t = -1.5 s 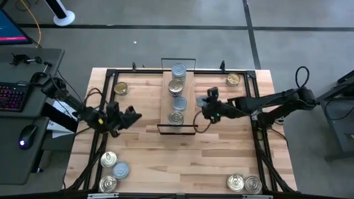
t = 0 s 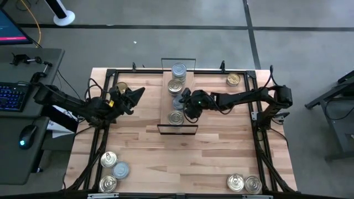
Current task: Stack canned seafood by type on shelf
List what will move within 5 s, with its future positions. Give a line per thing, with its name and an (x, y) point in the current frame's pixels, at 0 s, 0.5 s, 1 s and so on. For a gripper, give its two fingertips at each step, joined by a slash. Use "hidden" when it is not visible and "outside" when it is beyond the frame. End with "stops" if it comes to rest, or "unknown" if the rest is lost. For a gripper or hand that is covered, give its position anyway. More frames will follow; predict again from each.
blue seafood can: (121, 170) (121, 170) (121, 170) (121, 170) hidden hidden hidden hidden (195, 159) stops
robot's left gripper: (145, 88)/(145, 88) (145, 89)/(145, 89) (146, 91)/(146, 91) (154, 122)/(154, 122) (130, 161)/(130, 161) (124, 170)/(124, 170) (169, 162)/(169, 162) (194, 157)/(194, 157) (189, 161)/(189, 161) (188, 159)/(188, 159) (186, 160)/(186, 160)
robot's right gripper: (181, 104)/(179, 101) (183, 109)/(178, 103) (194, 109)/(190, 101) (226, 110)/(226, 109) (228, 136)/(228, 136) (220, 140)/(220, 140) (218, 150)/(218, 150) (210, 154)/(210, 154) (206, 162)/(206, 162) (205, 158)/(205, 158) (200, 159)/(200, 159)

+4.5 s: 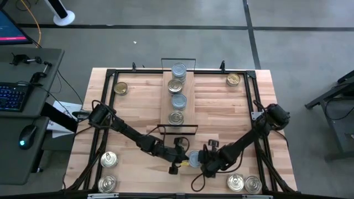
blue seafood can: (195, 159) (192, 159) (189, 157) (185, 153) (181, 151) (180, 150) (184, 149) (227, 145) (215, 112) (209, 99) (194, 97)
robot's left gripper: (188, 159)/(188, 159) (186, 160)/(186, 160) (182, 159)/(182, 159) (175, 158)/(175, 158) (157, 147)/(157, 147) (158, 148)/(158, 148) (147, 139)/(147, 139) (148, 137)/(148, 137) (150, 129)/(150, 129) (152, 120)/(152, 120) (153, 118)/(153, 118)
robot's right gripper: (205, 158)/(205, 158) (200, 159)/(200, 159) (190, 161)/(190, 161) (194, 158)/(194, 158) (182, 157)/(186, 149) (179, 156)/(185, 146) (187, 157)/(189, 153) (228, 159)/(231, 156) (215, 116)/(215, 117) (210, 103)/(210, 104) (196, 101)/(196, 101)

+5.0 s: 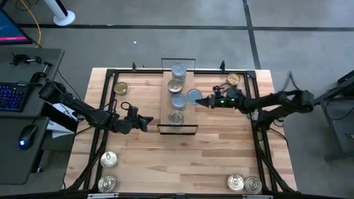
blue seafood can: (194, 97) (182, 97) (179, 99) stops
gold seafood can: (233, 80) (233, 80) (233, 80) (233, 80) (233, 80) (233, 80) hidden hidden hidden (223, 85) (210, 100)
robot's left gripper: (153, 118)/(153, 118) (154, 122)/(154, 122) (153, 123)/(153, 123) (145, 114)/(145, 114) (145, 114)/(145, 114) (144, 109)/(144, 109) (143, 88)/(143, 88) (154, 86)/(154, 86) (156, 82)/(156, 82) (157, 84)/(157, 84) (159, 97)/(159, 97)
robot's right gripper: (196, 101)/(196, 101) (183, 100)/(184, 101) (178, 102)/(181, 104) (176, 102)/(181, 104) (179, 104)/(184, 105) (192, 100)/(198, 98) (225, 87)/(225, 87) (235, 80)/(235, 80) (235, 83)/(235, 83) (226, 90)/(226, 90) (215, 105)/(215, 105)

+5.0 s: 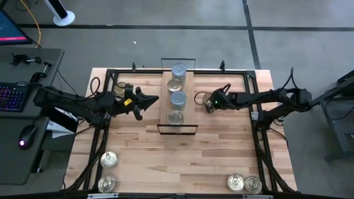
gold seafood can: (210, 100) (205, 118) (206, 133) (208, 136) stops
robot's left gripper: (159, 97)/(159, 97) (157, 106)/(157, 106) (155, 127)/(155, 127) (139, 132)/(139, 132) (140, 123)/(140, 123) (150, 127)/(150, 127) (147, 123)/(147, 123) (149, 117)/(149, 117) (150, 114)/(150, 114) stops
robot's right gripper: (215, 105)/(215, 105) (211, 121)/(211, 121) (212, 138)/(212, 138) (214, 133)/(214, 133) (224, 135)/(224, 135) (227, 141)/(227, 141) (224, 144)/(224, 144) (223, 144)/(223, 144) (221, 141)/(221, 141) (218, 137)/(218, 137) (218, 135)/(218, 135)

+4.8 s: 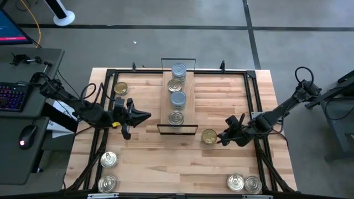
robot's left gripper: (151, 114)/(151, 114) (151, 115)/(151, 115) (151, 115)/(151, 115) (152, 116)/(152, 116) (153, 119)/(153, 119) (153, 118)/(153, 118) (153, 116)/(153, 116) (160, 102)/(160, 102) (161, 91)/(161, 91) (159, 84)/(159, 84) (159, 83)/(159, 83)
robot's right gripper: (218, 135)/(218, 135) (218, 135)/(218, 135) (218, 135)/(218, 135) (218, 135)/(218, 135) (218, 135)/(218, 135) (219, 135)/(219, 135) (217, 134)/(217, 134) (200, 110)/(200, 110) (189, 110)/(189, 110) (185, 110)/(185, 110) (182, 111)/(182, 111)

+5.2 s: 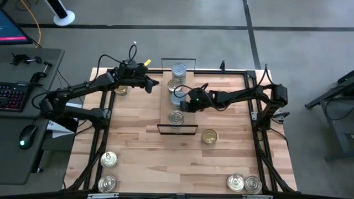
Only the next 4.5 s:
silver pull-tab can: (175, 86) (174, 85) (173, 85) (172, 84) (172, 84) (172, 84) (172, 83) (171, 82) (170, 81) (166, 76)
robot's left gripper: (159, 83)/(159, 83) (158, 82)/(158, 82) (156, 85)/(156, 85) (162, 87)/(162, 87) (166, 95)/(166, 95) (166, 95)/(166, 95) (169, 96)/(169, 96) (172, 96)/(172, 96) (171, 92)/(171, 92) (169, 88)/(169, 88)
robot's right gripper: (180, 110)/(180, 110) (179, 105)/(179, 105) (187, 109)/(187, 109) (190, 97)/(190, 97) (190, 99)/(190, 99) (190, 100)/(190, 100) (190, 100)/(190, 100) (190, 99)/(190, 99) (191, 95)/(191, 95) (192, 81)/(192, 81)

